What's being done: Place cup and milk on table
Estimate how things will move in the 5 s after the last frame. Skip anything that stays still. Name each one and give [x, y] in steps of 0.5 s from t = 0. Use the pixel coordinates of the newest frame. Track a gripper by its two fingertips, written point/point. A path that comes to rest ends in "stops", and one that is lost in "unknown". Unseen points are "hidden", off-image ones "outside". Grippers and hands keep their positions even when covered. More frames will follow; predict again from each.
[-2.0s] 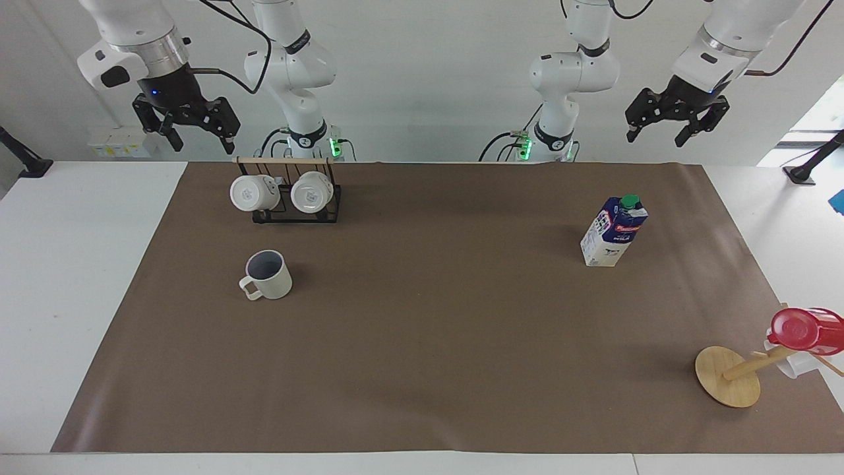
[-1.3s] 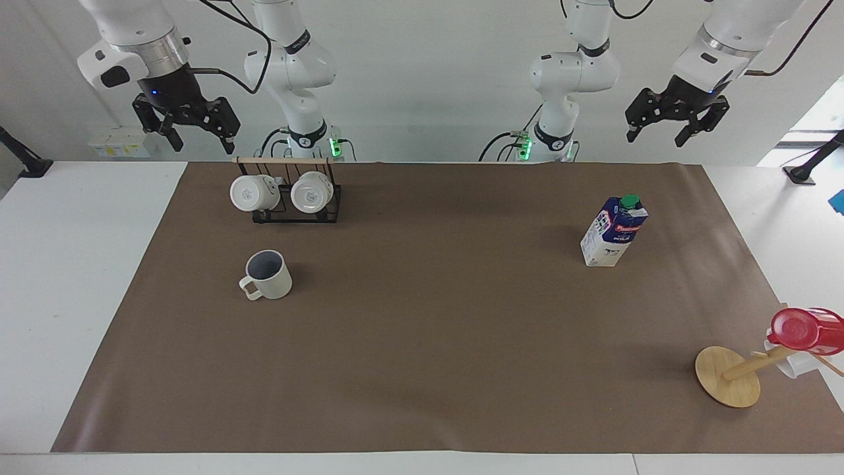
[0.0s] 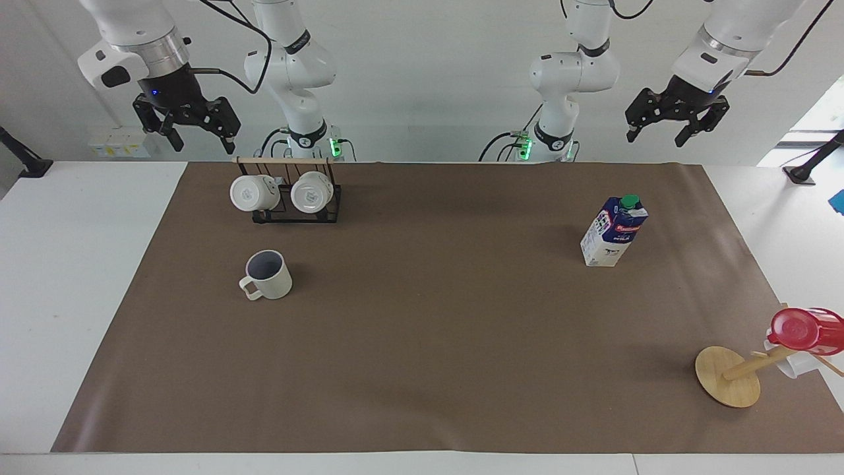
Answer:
white mug with dark interior: [266, 274] [266, 274] [266, 274] [266, 274] [266, 275] [266, 278] [266, 284] [267, 284] [306, 272] [389, 249] [418, 256]
left gripper: [178, 149]/[231, 152] [193, 164]/[246, 168] [220, 206]/[272, 207] [254, 258]/[298, 260] [263, 273]/[300, 274] [271, 280]/[292, 283] [277, 283]/[285, 285] [278, 283]/[286, 285] [318, 272]/[325, 274] [402, 251]/[409, 254] [429, 258]/[436, 262]

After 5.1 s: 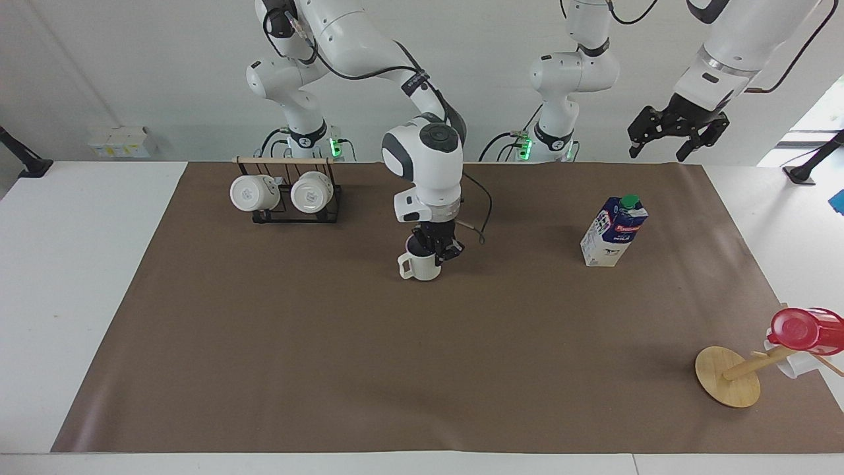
blue and white milk carton: [613, 232] [613, 232] [613, 232] [613, 232] [613, 232] [613, 232] [613, 232] [613, 232] [598, 230] [563, 226] [522, 238]
left gripper: [431, 261]/[438, 265] [430, 263]/[437, 266] [428, 264]/[436, 268] [421, 262]/[447, 271] [404, 241]/[442, 256] [364, 230]/[406, 243] [286, 215]/[331, 226] [217, 209]/[262, 218] [197, 187]/[244, 196] [177, 141]/[227, 150] [177, 137]/[229, 143]
right gripper: [633, 156]/[681, 160] [624, 178]/[670, 182] [613, 199]/[656, 202] [608, 205]/[650, 207] [607, 207]/[648, 210] [607, 209]/[646, 212] [609, 211]/[642, 214] [614, 211]/[637, 214] [602, 206]/[620, 209] [571, 196]/[588, 199] [524, 213]/[543, 215]

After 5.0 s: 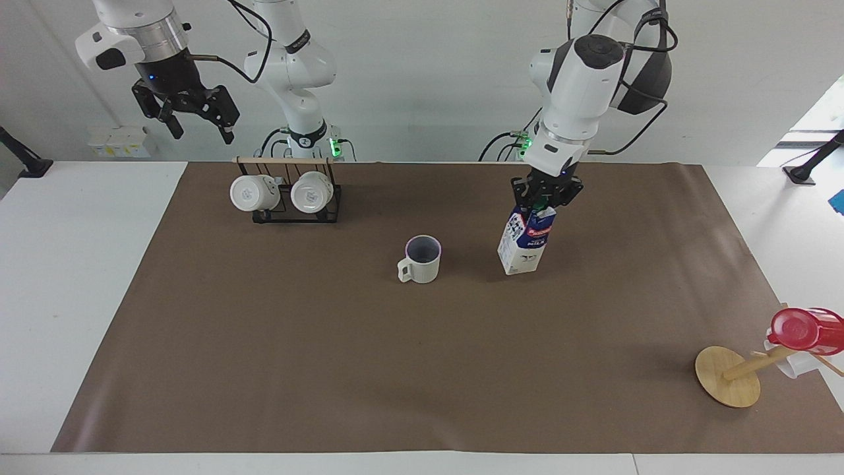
blue and white milk carton: [525, 237] [502, 245] [489, 251] stops
right gripper: [527, 212]/[546, 214] [501, 221]/[520, 222] [485, 227]/[505, 227] [480, 234]/[501, 233] [480, 236]/[501, 235] [477, 236]/[511, 235] [482, 234]/[521, 232] [526, 216]/[574, 210] [574, 194]/[624, 191] [616, 175]/[666, 174] [626, 167]/[675, 168]

